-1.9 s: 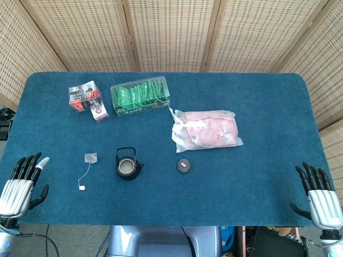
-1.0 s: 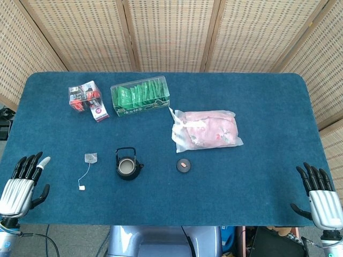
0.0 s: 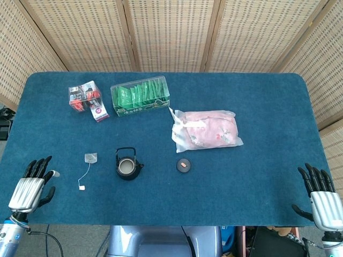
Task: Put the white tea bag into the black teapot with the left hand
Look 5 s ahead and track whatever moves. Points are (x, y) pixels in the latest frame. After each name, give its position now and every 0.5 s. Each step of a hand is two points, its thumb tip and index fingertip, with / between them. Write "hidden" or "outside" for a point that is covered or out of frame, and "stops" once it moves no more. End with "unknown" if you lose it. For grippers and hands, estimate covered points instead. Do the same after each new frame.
white tea bag with string and tag: (90, 160) (90, 160) (90, 160) (90, 160) (90, 160) (90, 160) (90, 160) (90, 160) (90, 160) (94, 168) (104, 174)
left robot hand: (54, 187)/(59, 175) (64, 189)/(69, 182) (71, 189)/(73, 183) (79, 190)/(81, 185) (80, 191)/(82, 186) (81, 191)/(83, 187) (82, 191)/(82, 189) (82, 190)/(82, 188) (84, 184)/(84, 183) (87, 176)/(87, 175) (96, 172)/(97, 171)
right robot hand: (293, 206)/(299, 168) (294, 206)/(300, 169) (294, 206)/(301, 169) (296, 207)/(303, 169) (298, 207)/(306, 170) stops

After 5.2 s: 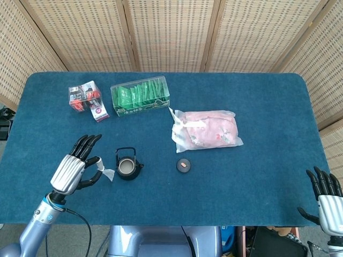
white tea bag with string and tag: (108, 173) (118, 169) (123, 164) (124, 166) stops
left robot hand: (101, 171)/(102, 170) (110, 161)/(111, 160) (113, 164)/(114, 163) (109, 172)/(110, 171) (101, 182)/(102, 180) (96, 189)/(100, 183) (94, 193)/(103, 177) (93, 197)/(102, 179) (94, 195)/(99, 182) (95, 190)/(105, 166) (98, 185)/(112, 163)

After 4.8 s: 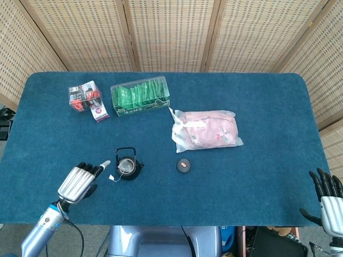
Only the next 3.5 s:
left robot hand: (96, 185)/(110, 161) (101, 185)/(116, 167) (107, 185)/(120, 169) (112, 185)/(124, 171) (107, 184)/(121, 168) (98, 180)/(113, 162) (76, 183)/(83, 155) (54, 190)/(54, 162)
right robot hand: (301, 209)/(310, 172) (301, 209)/(310, 172) (301, 209)/(311, 172) (302, 210)/(312, 173) (301, 210)/(311, 173) (301, 209)/(311, 172) (298, 208)/(307, 171) (293, 207)/(300, 169)

